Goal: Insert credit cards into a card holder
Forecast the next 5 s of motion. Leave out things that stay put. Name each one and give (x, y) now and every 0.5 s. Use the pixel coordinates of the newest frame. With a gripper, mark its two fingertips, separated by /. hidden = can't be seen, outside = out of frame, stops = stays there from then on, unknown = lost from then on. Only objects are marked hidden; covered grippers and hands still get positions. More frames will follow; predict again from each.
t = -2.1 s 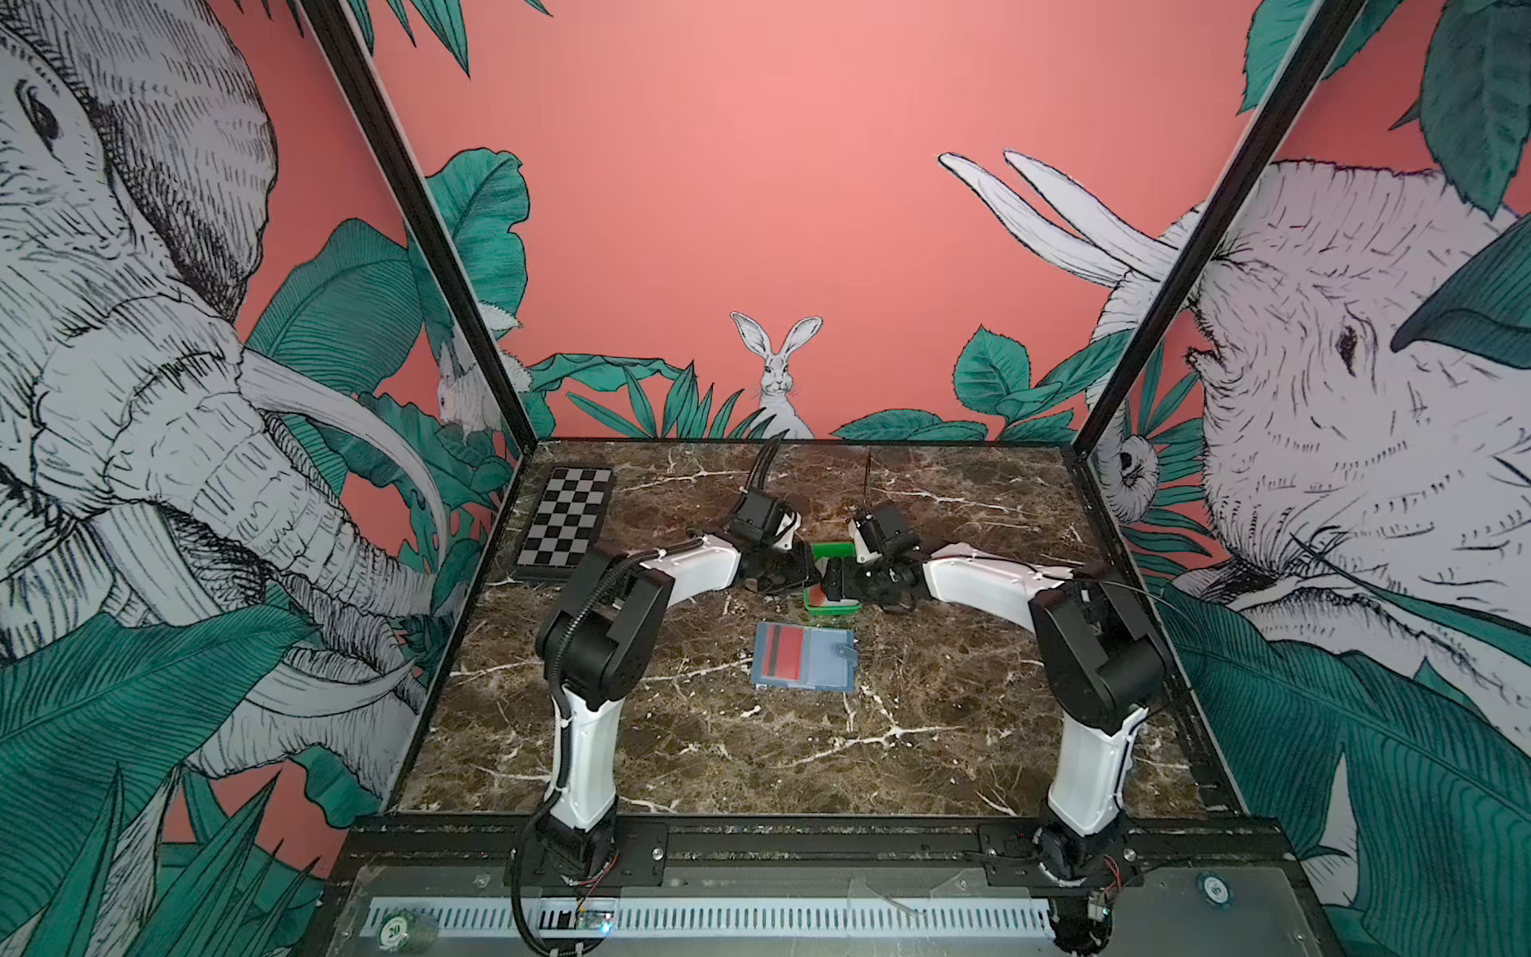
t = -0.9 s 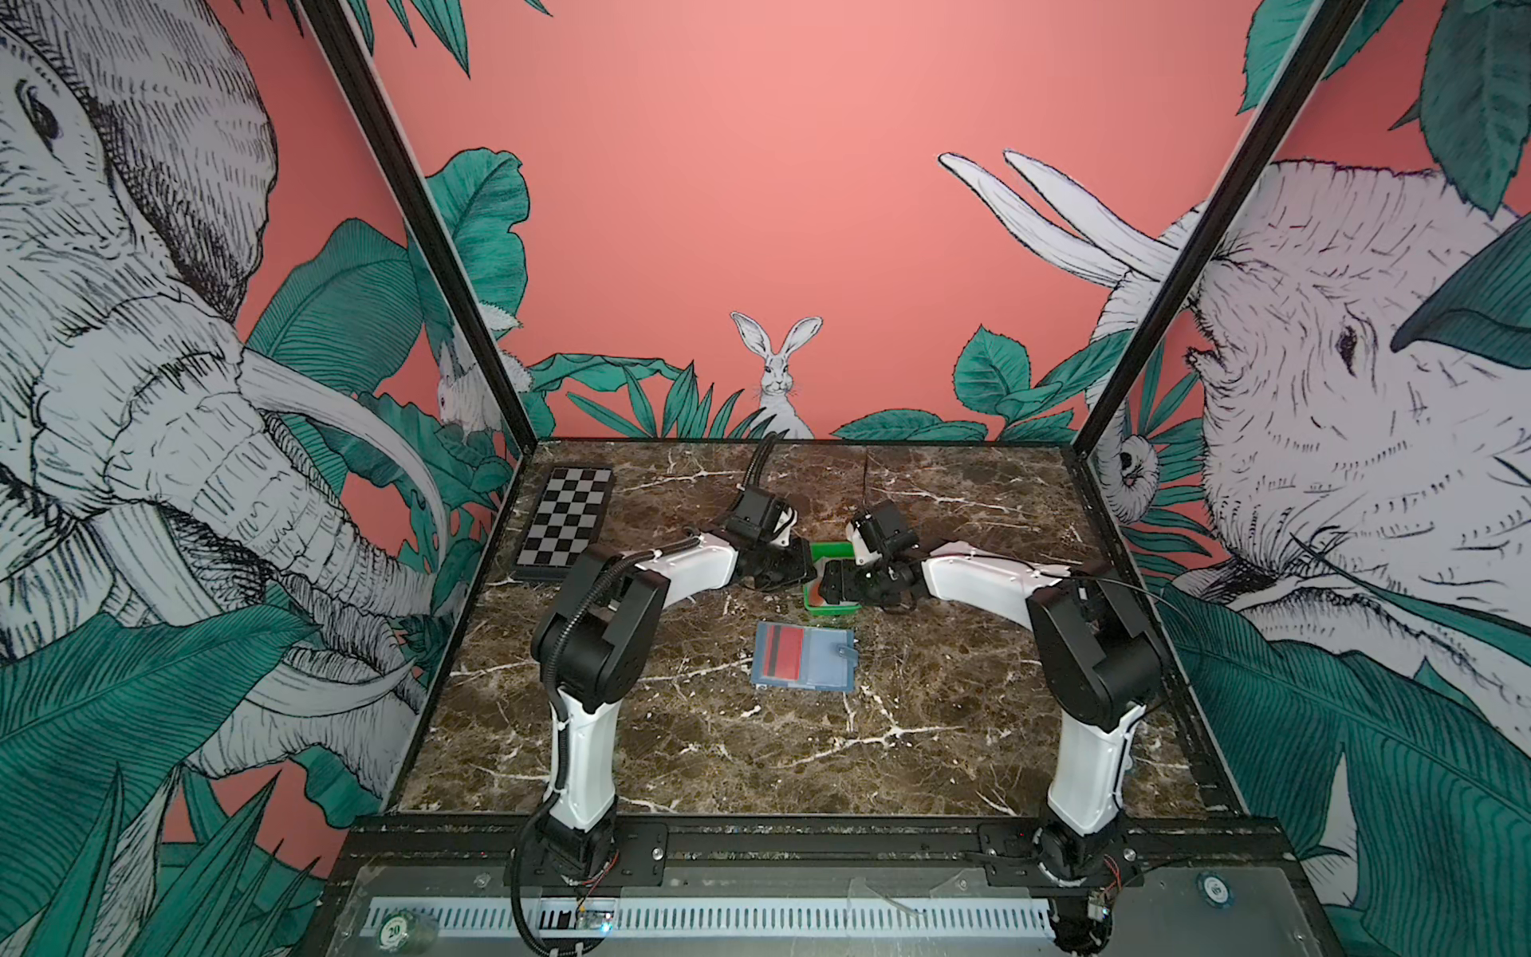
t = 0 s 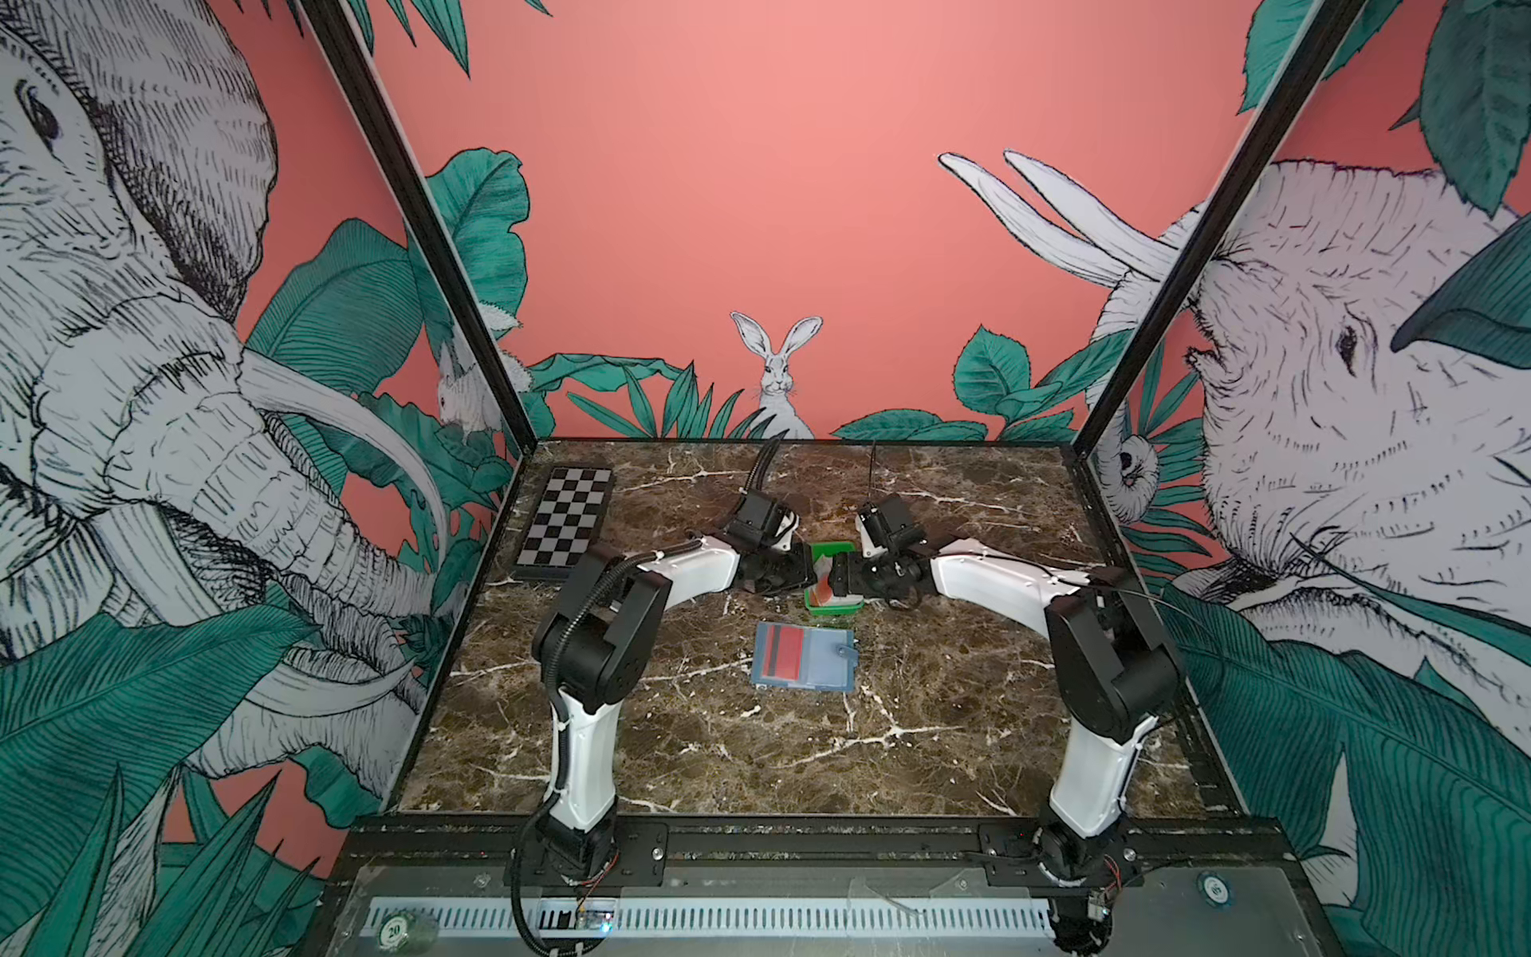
robot's right gripper: (830, 574)/(868, 578) (831, 575)/(869, 579) (834, 567)/(866, 571) (827, 579)/(838, 581) (829, 581)/(829, 581) (847, 584)/(847, 584) (854, 597)/(854, 597) (849, 592)/(849, 592) (850, 587)/(851, 587) (847, 589)/(848, 589) (845, 599)/(850, 602)

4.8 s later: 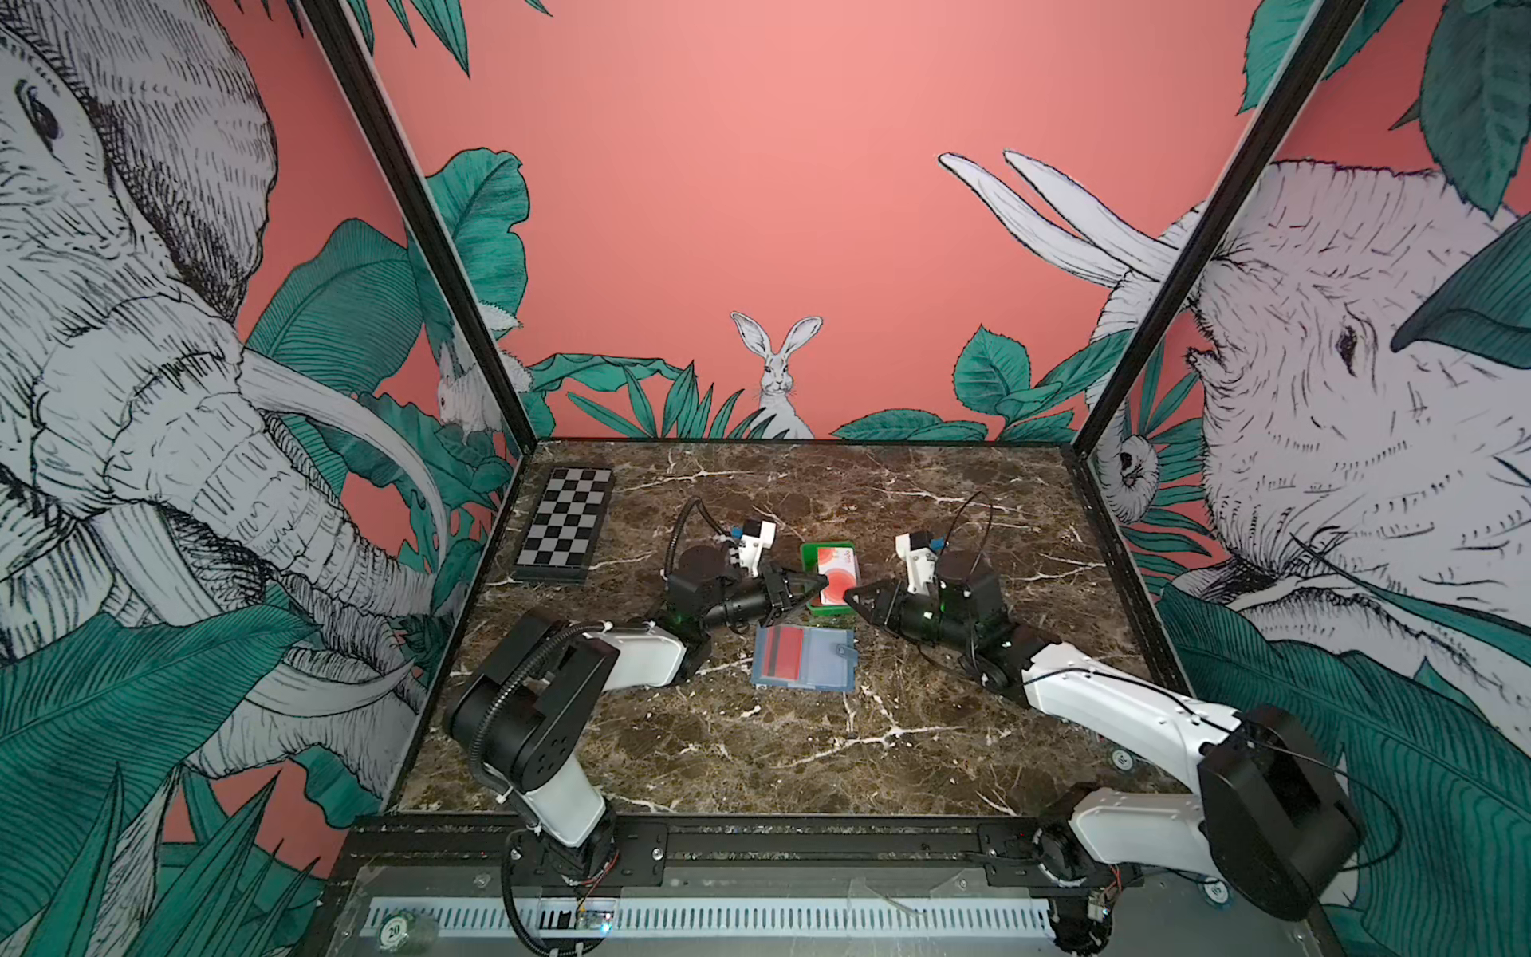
red and white credit card: (837, 577) (823, 591) (808, 611) (803, 623) (797, 634) (793, 643) stops
robot's left gripper: (828, 582)/(828, 582) (814, 586)/(814, 586) (797, 616)/(797, 616) (789, 636)/(789, 636) (785, 644)/(785, 644) (782, 644)/(782, 644) (779, 647)/(779, 647) stops
robot's right gripper: (846, 596)/(849, 598) (844, 625)/(852, 629) (847, 667)/(857, 668) (851, 680)/(855, 681) (845, 671)/(848, 671) stops

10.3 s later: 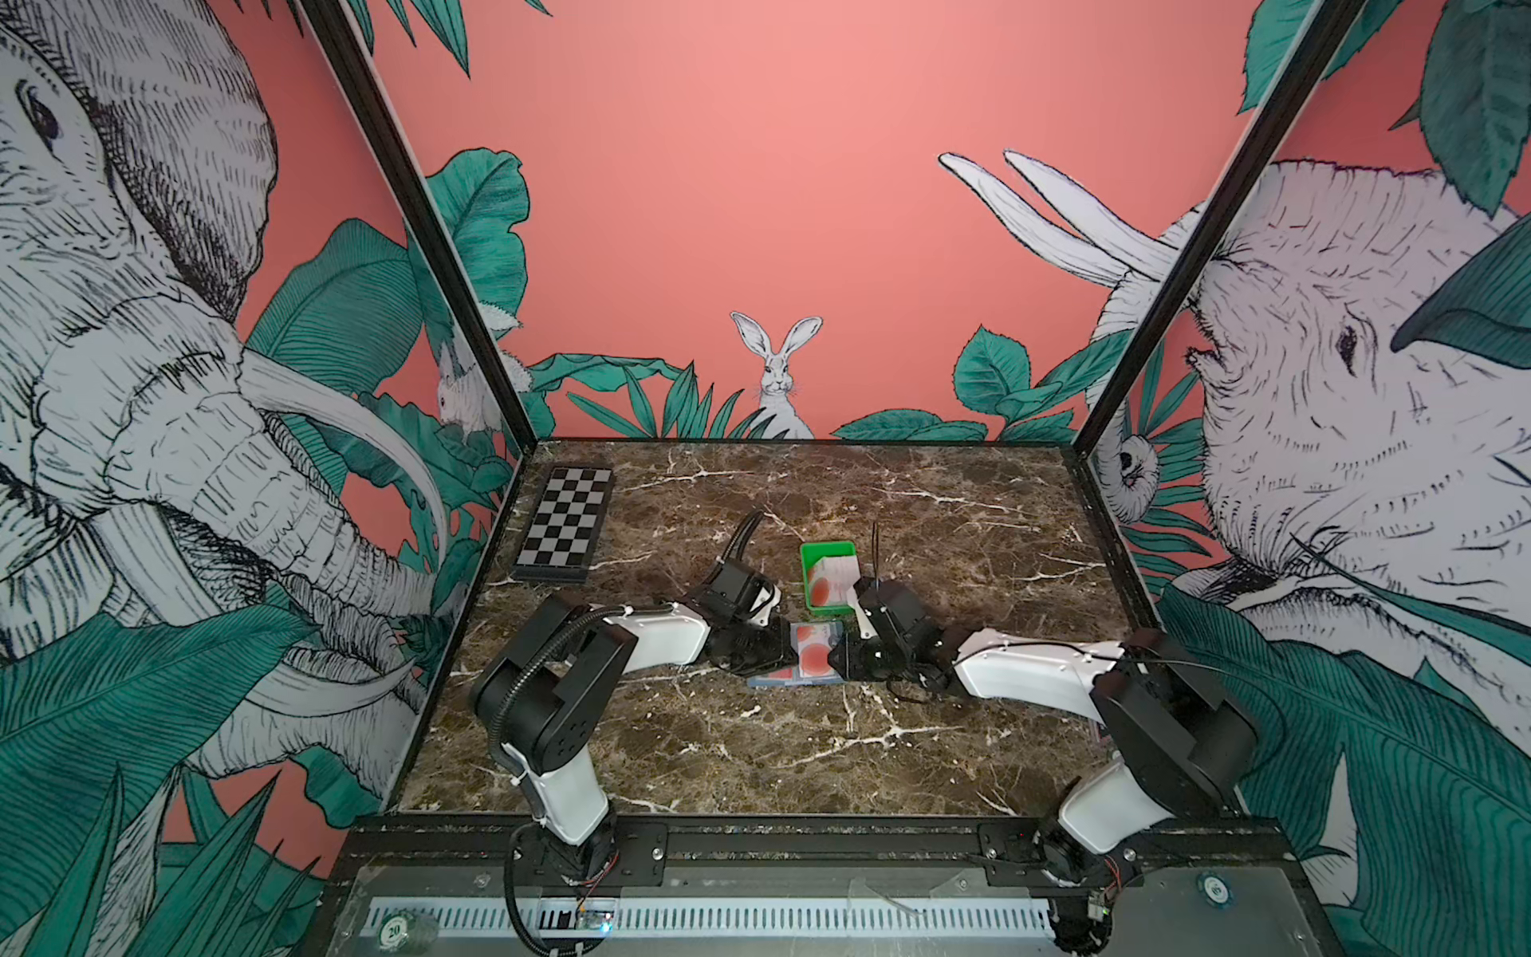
robot's left gripper: (797, 662)/(798, 662) (798, 662)/(798, 662) (798, 662)/(799, 662) (800, 662)/(800, 662) (801, 662)/(801, 661) (804, 661)/(804, 660) (797, 650)/(797, 649) (776, 640)/(777, 639) (776, 637)/(777, 637) (787, 649)/(788, 649) (800, 644)/(802, 643)
robot's right gripper: (825, 656)/(834, 657) (822, 656)/(832, 657) (822, 657)/(831, 658) (819, 656)/(828, 657) (814, 653)/(823, 653) (806, 648)/(815, 648) (798, 644)/(809, 644) (785, 648)/(798, 647) (790, 650)/(805, 649) (824, 645)/(843, 643) (844, 634)/(863, 632)

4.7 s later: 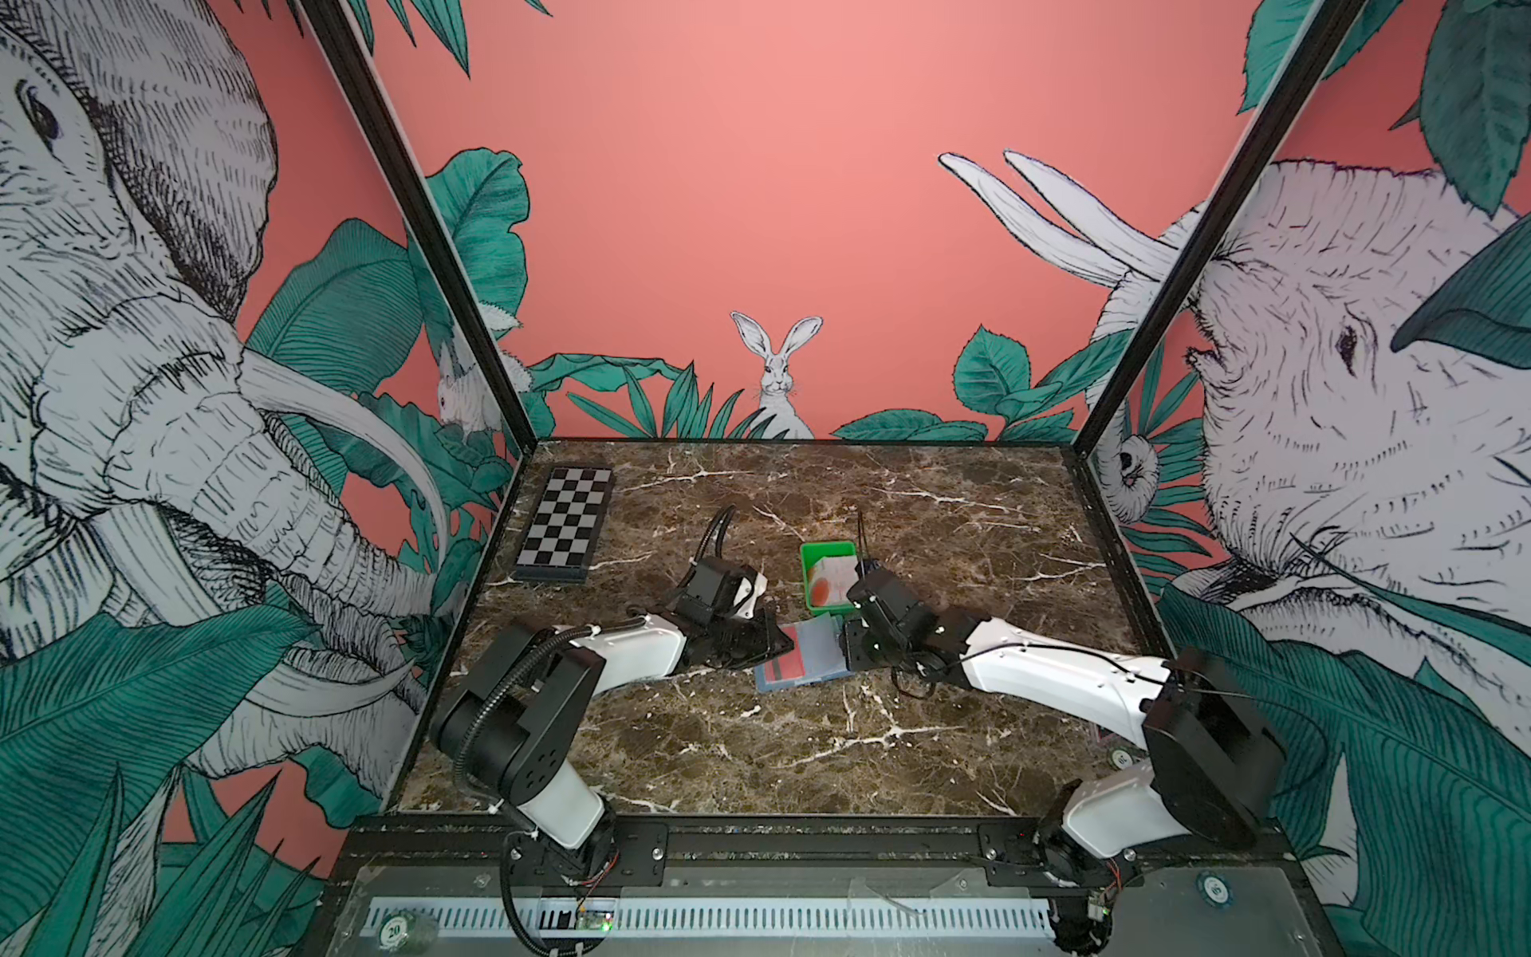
robot's left gripper: (791, 647)/(793, 646) (810, 640)/(813, 639) (821, 651)/(824, 650) (821, 656)/(824, 656) (820, 660)/(822, 659) (818, 663)/(821, 663) (818, 664)/(820, 664) (819, 660)/(821, 660) (826, 638)/(826, 638) (808, 612)/(812, 611) (805, 603)/(808, 602)
robot's right gripper: (838, 637)/(857, 635) (844, 637)/(863, 636) (838, 644)/(858, 644) (853, 626)/(873, 627) (865, 636)/(883, 637) (868, 634)/(886, 635) (875, 633)/(893, 633) (881, 636)/(899, 635) (877, 610)/(894, 609) (833, 581)/(870, 580) (816, 577)/(860, 575)

